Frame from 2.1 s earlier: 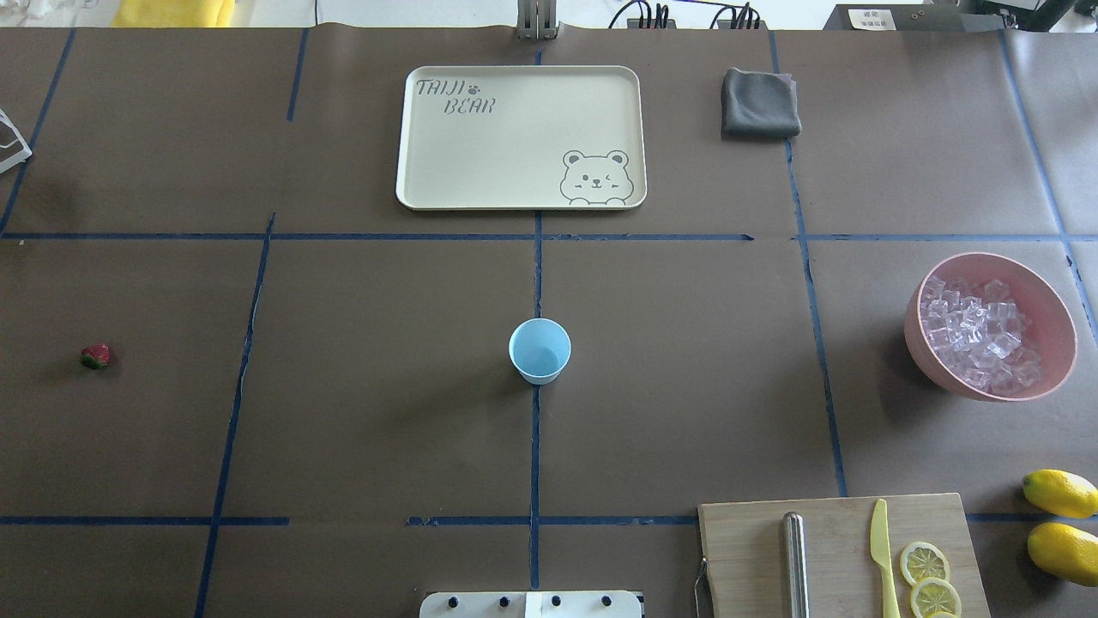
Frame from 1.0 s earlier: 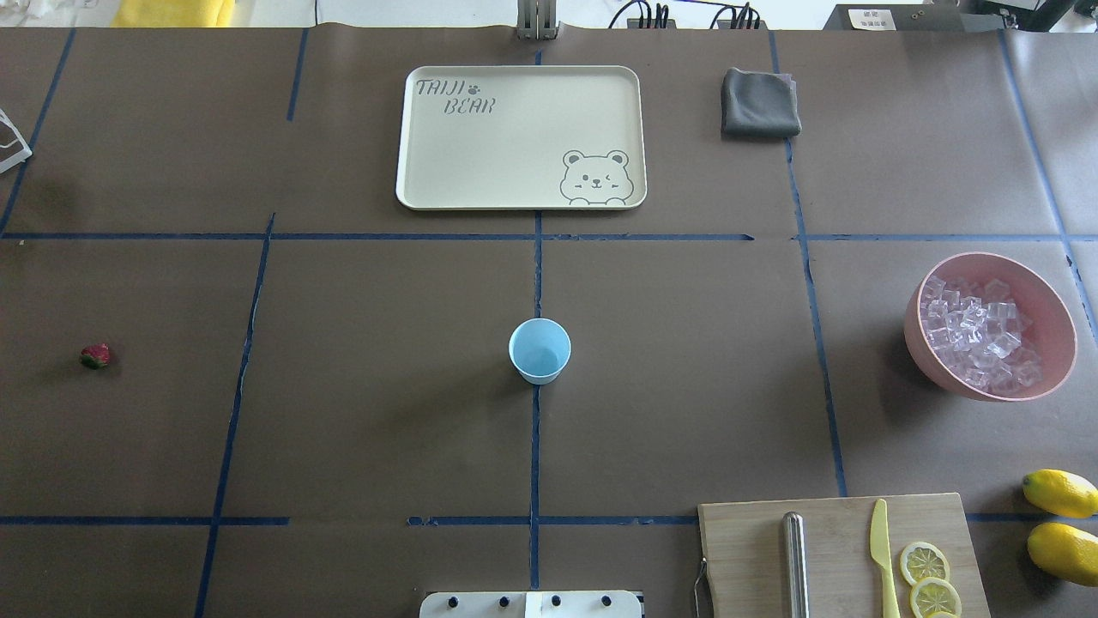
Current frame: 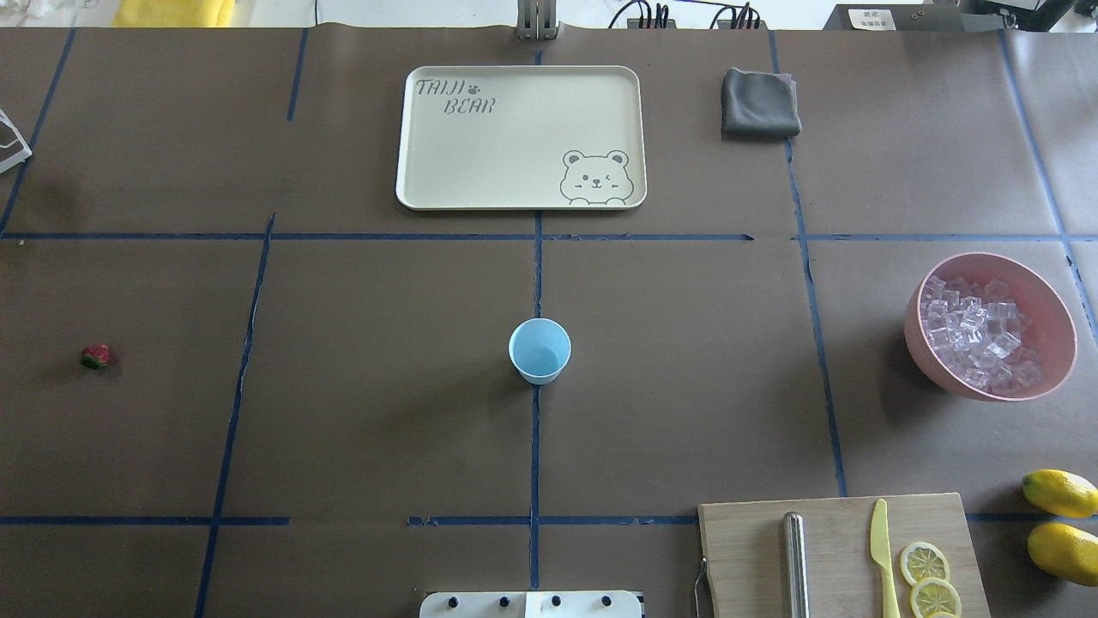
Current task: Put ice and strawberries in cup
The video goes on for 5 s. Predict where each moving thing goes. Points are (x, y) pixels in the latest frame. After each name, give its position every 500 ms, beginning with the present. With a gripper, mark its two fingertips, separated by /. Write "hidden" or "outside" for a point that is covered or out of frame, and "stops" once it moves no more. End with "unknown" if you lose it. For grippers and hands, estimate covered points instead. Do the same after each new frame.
clear ice cube: (992, 352) (992, 352) (992, 352) (992, 352) (992, 352) (992, 352) (996, 345) (1017, 316) (1038, 287) (975, 237) (826, 208)
robot's right gripper: (1082, 265)/outside (1014, 313)/(1070, 286) (997, 340)/(1049, 311) (989, 355)/(1040, 325) (984, 360)/(1035, 329) (984, 358)/(1025, 333) (993, 352)/(1008, 343) (1001, 343)/(1016, 334) (1046, 303)/(1063, 294) (988, 230)/(1005, 225) (818, 209)/(837, 207)

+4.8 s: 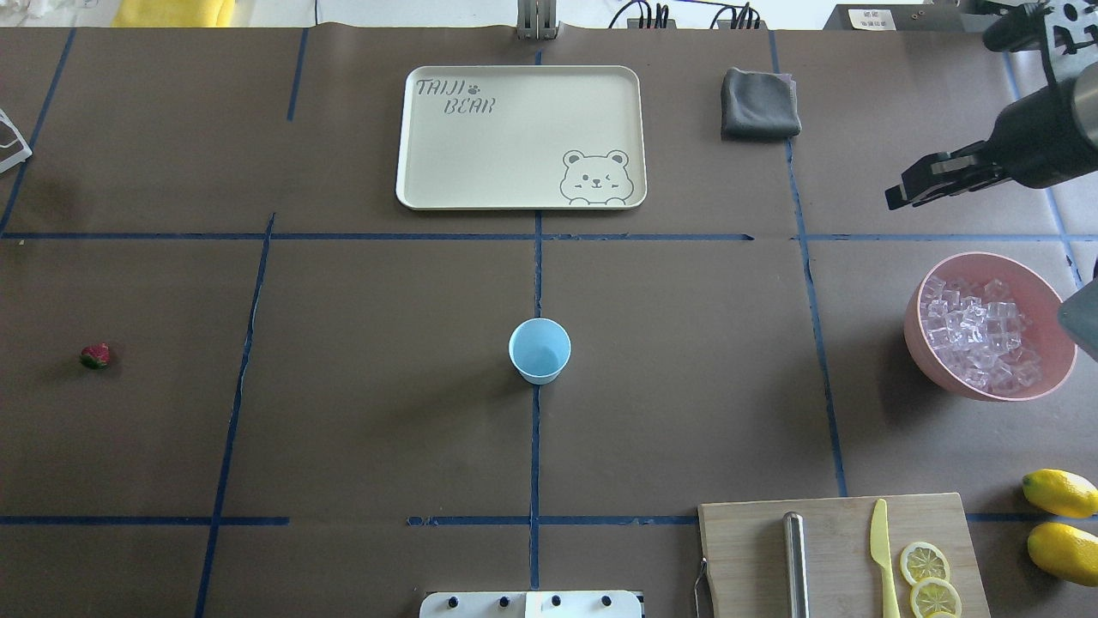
clear ice cube: (894, 196) (748, 223) hidden hidden hidden hidden hidden hidden hidden hidden (535, 360)
robot's right gripper: (892, 203)/(910, 200) (703, 240)/(724, 237) (597, 292)/(619, 290) (539, 319)/(560, 317) (534, 337)/(554, 334) (533, 341)/(553, 338) (533, 342)/(553, 339) (511, 341)/(573, 332) (507, 342)/(578, 331) (523, 339)/(595, 327) (649, 296)/(724, 274)

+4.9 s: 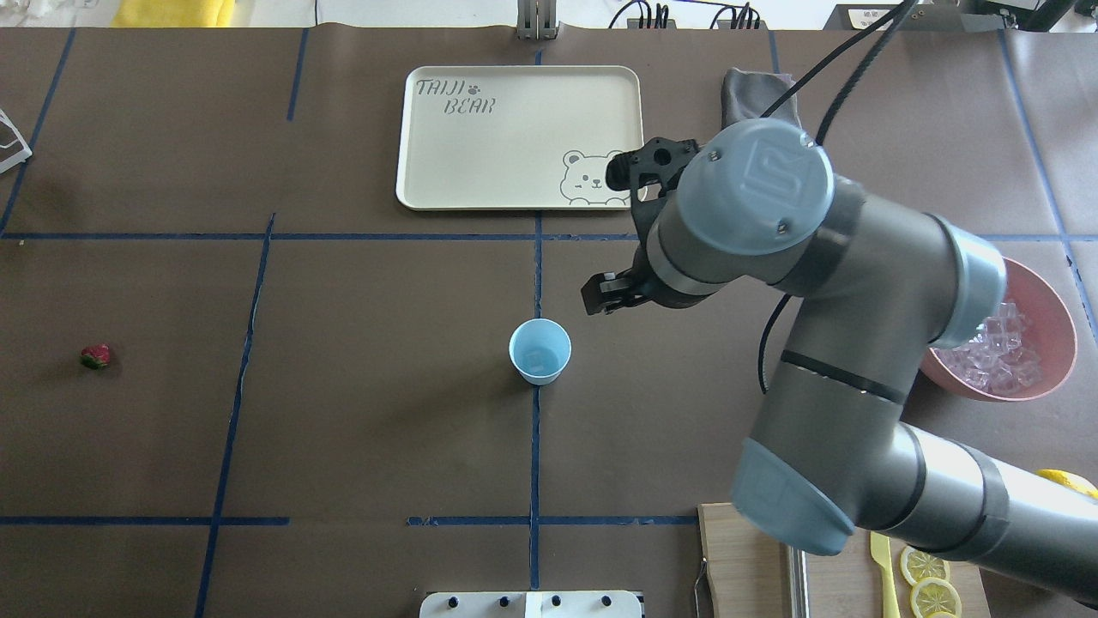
robot's right gripper: (633, 299)/(708, 278) (774, 289)/(843, 257) (862, 300)/(922, 266) (937, 302)/(996, 271) (965, 308)/(1025, 282) (953, 299)/(1010, 276) (958, 295)/(1024, 298) (978, 301)/(1041, 331) (952, 300)/(1013, 332) (947, 308)/(1007, 337) (946, 312)/(1001, 337)

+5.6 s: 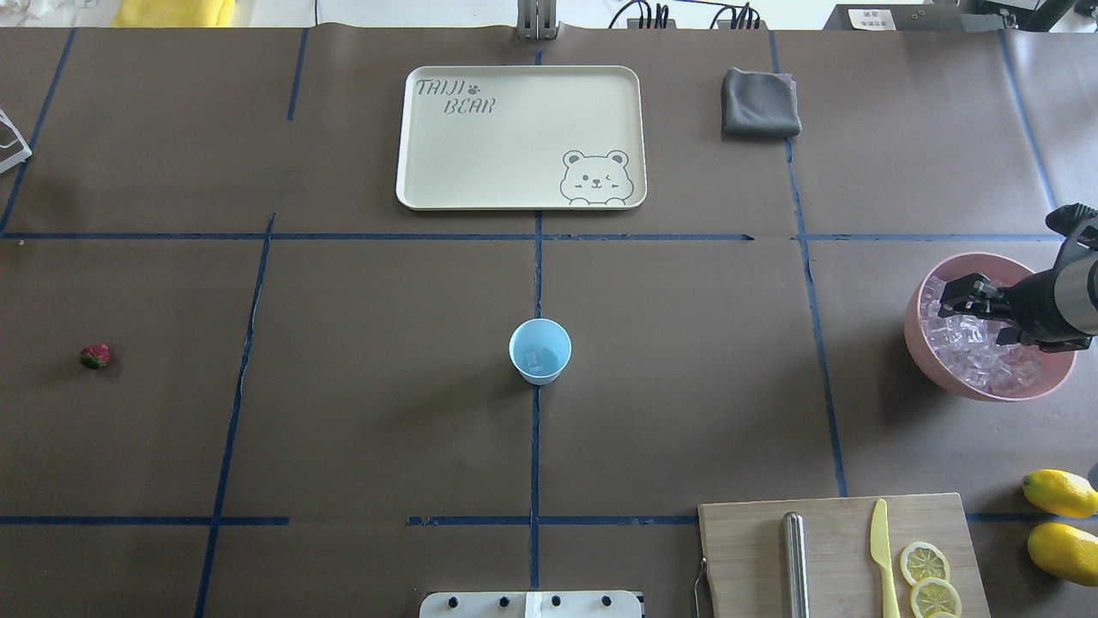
clear ice cube: (969, 324) (968, 328) (968, 330) (968, 330) (971, 323) (970, 303) (966, 290) (945, 282) (847, 259) hidden hidden
robot's right gripper: (942, 311)/(996, 336) (942, 313)/(995, 337) (955, 321)/(977, 330) (960, 320)/(974, 327) (967, 312)/(982, 319) (971, 302)/(987, 305) (965, 304)/(981, 301) (929, 297)/(943, 291) (832, 247)/(848, 242) (664, 273)/(682, 270) (551, 301)/(569, 298)

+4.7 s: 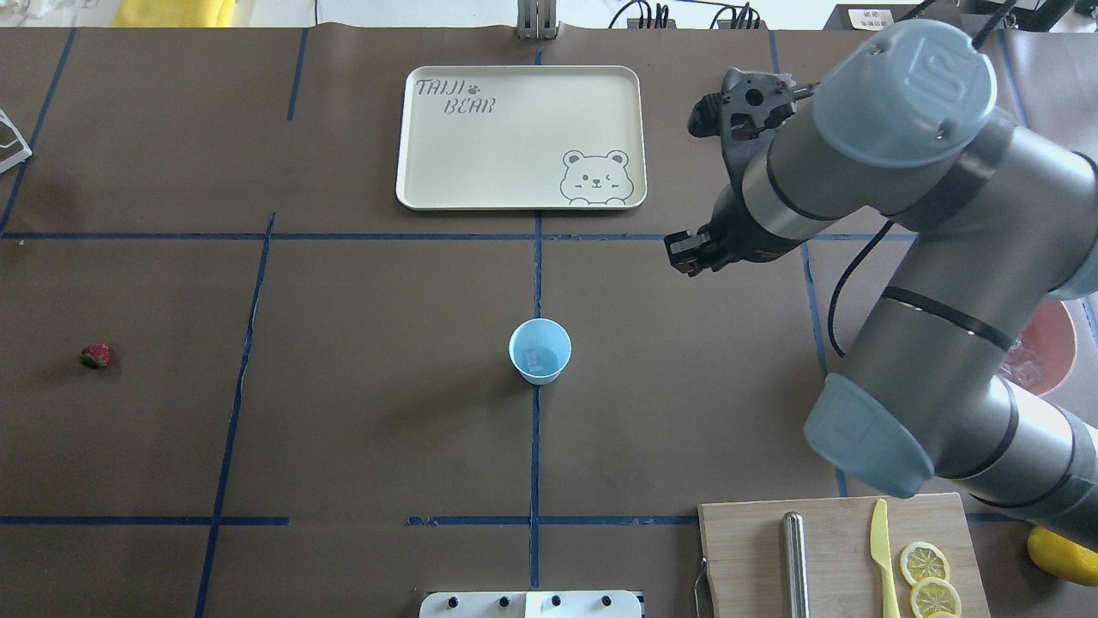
robot's right gripper: (619, 285)/(637, 281) (536, 311)/(553, 308) (527, 336)/(545, 333) (532, 342)/(549, 338) (511, 341)/(570, 331) (515, 319)/(588, 306) (638, 266)/(710, 245) (796, 241)/(862, 210) (896, 253)/(957, 216) (949, 283)/(1005, 246) (976, 300)/(1032, 264)

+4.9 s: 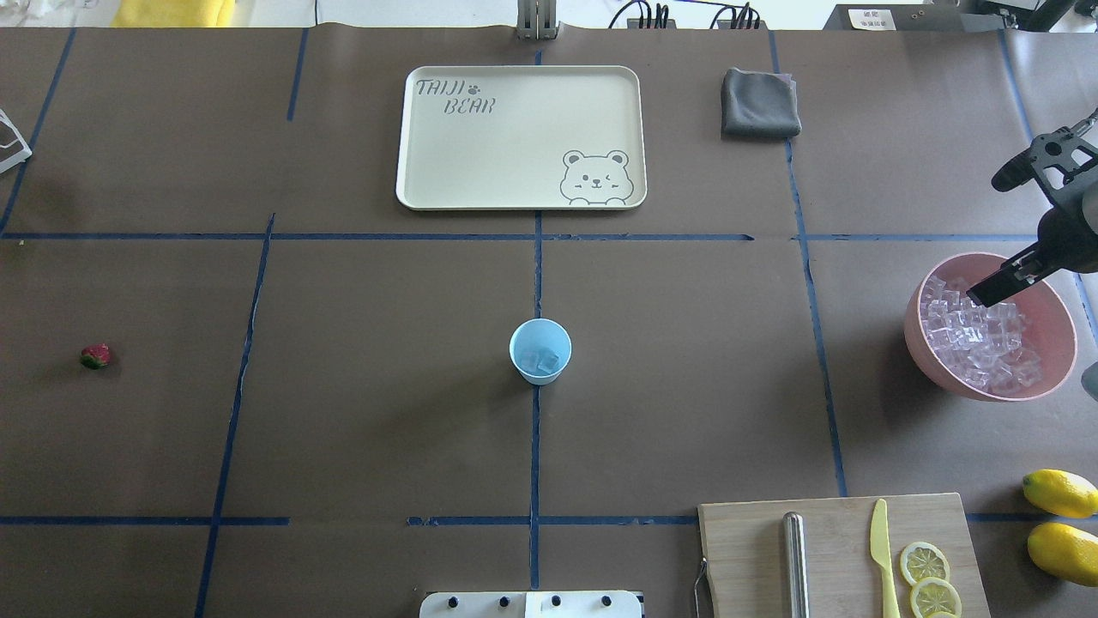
robot's right gripper: (975, 299)/(1030, 262) (983, 308)/(1039, 274) (987, 313)/(1043, 281) (980, 316)/(1036, 287) (971, 317)/(1025, 288) (974, 316)/(1027, 288) (979, 321)/(1032, 295) (970, 311)/(1023, 291) (971, 311)/(1024, 291) (972, 316)/(1025, 296) (981, 316)/(1009, 305)

